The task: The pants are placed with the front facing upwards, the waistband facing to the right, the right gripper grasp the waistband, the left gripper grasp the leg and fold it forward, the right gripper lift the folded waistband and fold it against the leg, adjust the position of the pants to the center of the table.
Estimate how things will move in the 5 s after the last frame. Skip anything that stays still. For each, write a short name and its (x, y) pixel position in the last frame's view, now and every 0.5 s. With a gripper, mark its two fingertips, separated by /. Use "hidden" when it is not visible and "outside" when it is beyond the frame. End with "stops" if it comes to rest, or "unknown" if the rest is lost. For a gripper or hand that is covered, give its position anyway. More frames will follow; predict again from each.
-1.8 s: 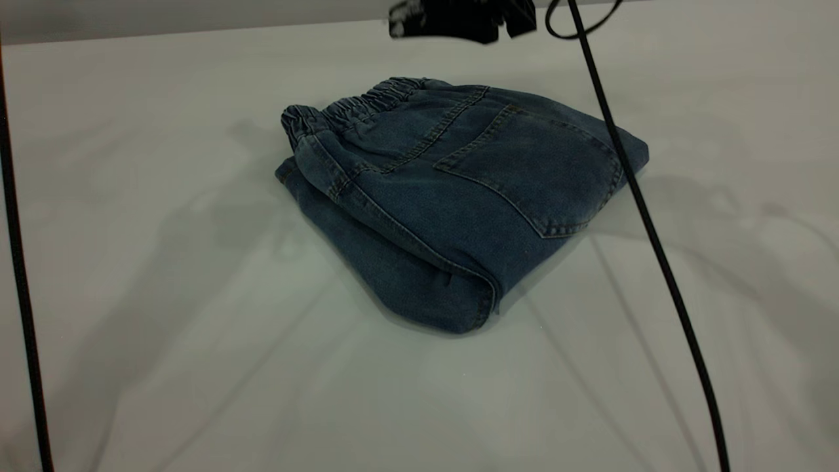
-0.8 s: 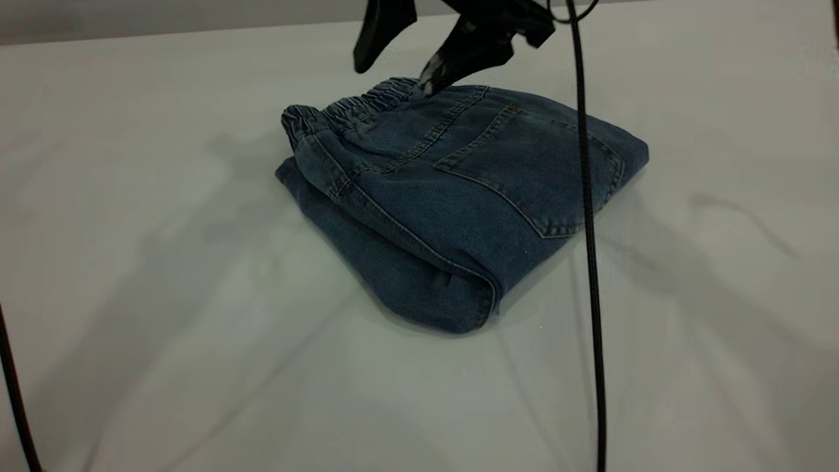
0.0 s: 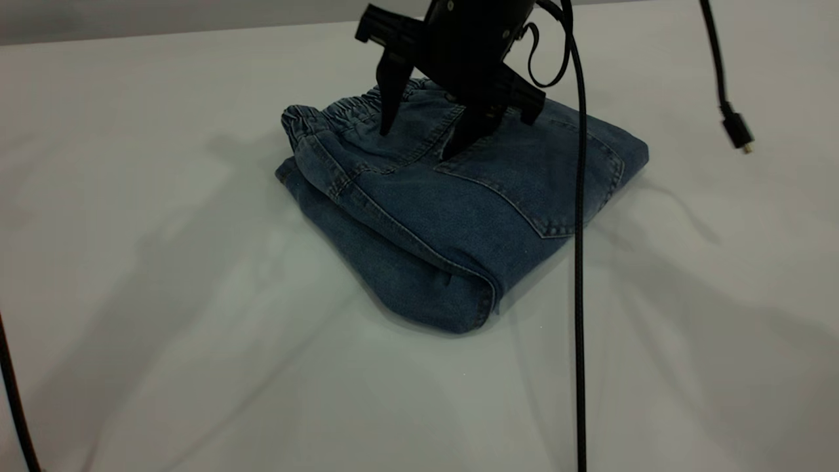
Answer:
folded blue denim pants: (458, 195) (458, 196) (458, 199) (470, 210) (475, 235) (476, 245) stops
right gripper: (384, 134)/(443, 159) (390, 157)/(451, 173) (392, 192)/(457, 196) (413, 216)/(476, 211) (424, 247)/(476, 219) (398, 222)/(453, 187) (365, 190)/(429, 173) (378, 199)/(440, 193) (390, 208)/(451, 213) (399, 219)/(460, 227) (403, 232)/(465, 234)

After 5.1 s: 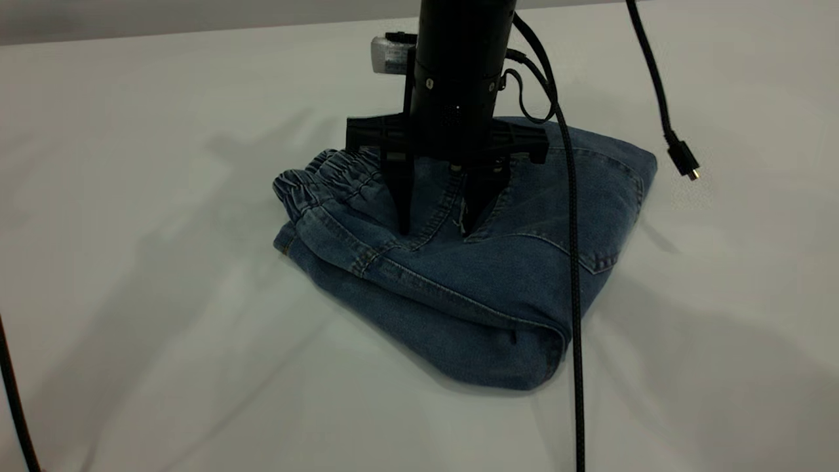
folded blue denim pants: (476, 245) (472, 249) (475, 256) (477, 262) stops
right gripper: (404, 235)/(465, 235) (407, 261)/(466, 245) (434, 271)/(486, 245) (459, 280)/(505, 244) (453, 256)/(502, 221) (309, 246)/(372, 234) (292, 253)/(358, 252) (290, 235)/(355, 237) (288, 214)/(352, 220) (300, 211)/(363, 215) (316, 242)/(380, 240)

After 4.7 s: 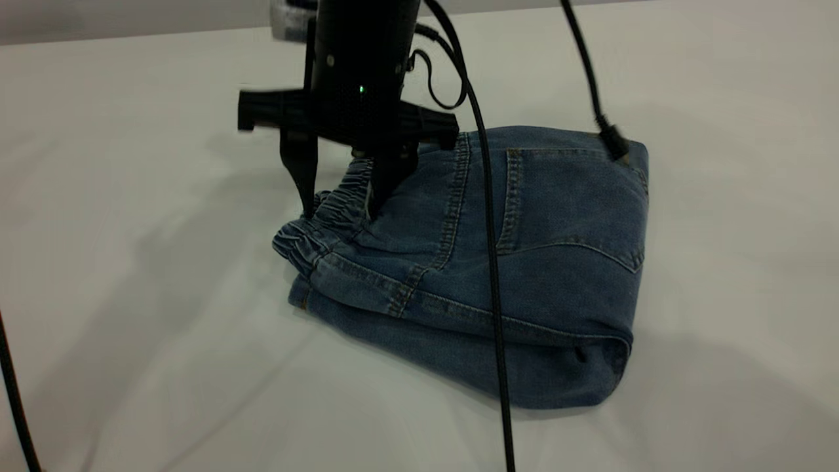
right gripper: (308, 218)/(371, 219) (322, 261)/(387, 255) (337, 286)/(400, 271) outside outside outside outside outside outside outside outside

